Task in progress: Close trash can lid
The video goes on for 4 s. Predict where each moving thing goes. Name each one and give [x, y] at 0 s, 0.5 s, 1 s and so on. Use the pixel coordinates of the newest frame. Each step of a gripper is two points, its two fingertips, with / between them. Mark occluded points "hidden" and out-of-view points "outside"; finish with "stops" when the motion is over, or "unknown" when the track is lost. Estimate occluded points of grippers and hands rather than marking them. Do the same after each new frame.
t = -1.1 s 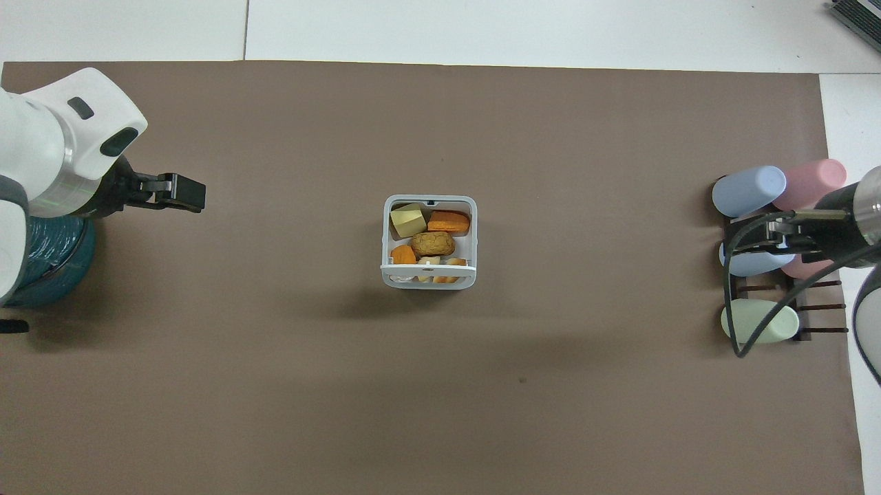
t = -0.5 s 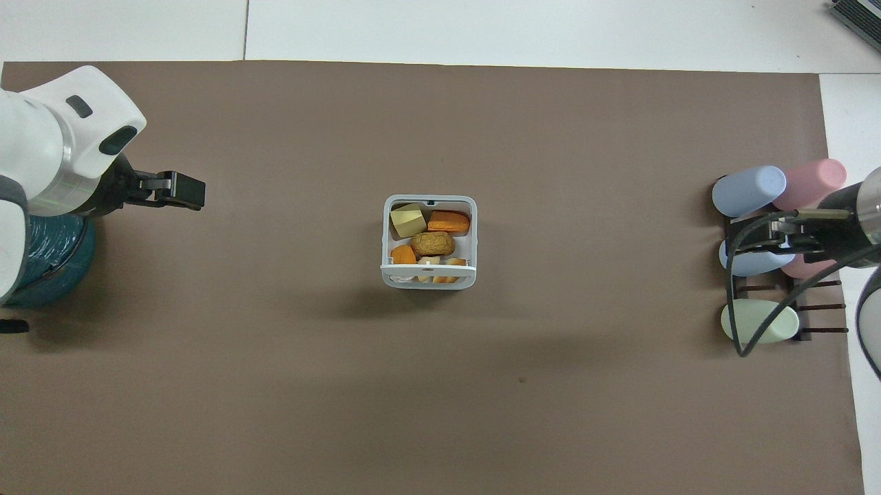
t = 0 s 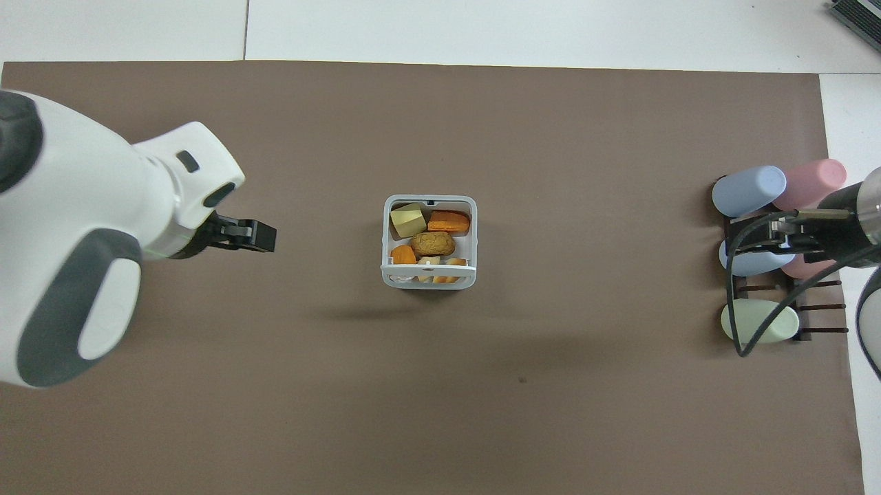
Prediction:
white trash can lid: [429, 274] [429, 274] [429, 274] [429, 267] [429, 247] stops
robot's left gripper: [265, 243]/[197, 237] [396, 339]/[331, 331] [464, 349]/[405, 347] [460, 291]/[440, 293] [438, 235]/[428, 237] [457, 213]/[448, 216] [459, 208]/[446, 211] [421, 200]/[391, 210] [269, 188]/[214, 198]

